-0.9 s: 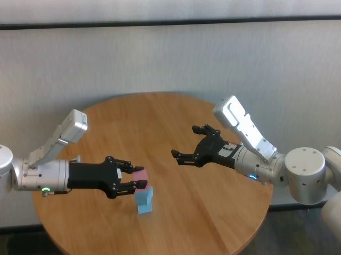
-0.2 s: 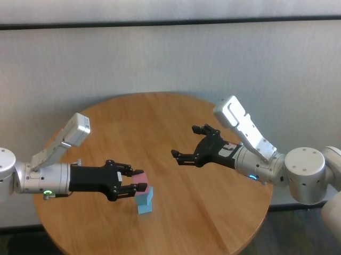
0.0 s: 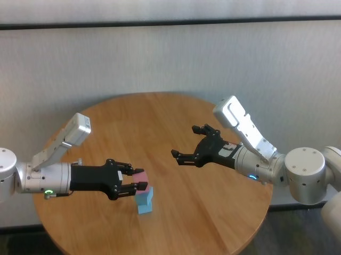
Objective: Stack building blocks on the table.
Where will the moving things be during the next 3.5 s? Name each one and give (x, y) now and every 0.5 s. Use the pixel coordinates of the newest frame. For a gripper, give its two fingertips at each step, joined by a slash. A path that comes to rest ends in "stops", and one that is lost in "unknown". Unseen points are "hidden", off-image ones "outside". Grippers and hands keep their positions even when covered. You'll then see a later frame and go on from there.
robot's left gripper: (148, 170)/(151, 181) (148, 170)/(151, 180) (147, 170)/(150, 180) (147, 170)/(151, 181) (147, 165)/(153, 185) (138, 142)/(149, 165) (110, 109)/(129, 129) (99, 102)/(120, 121)

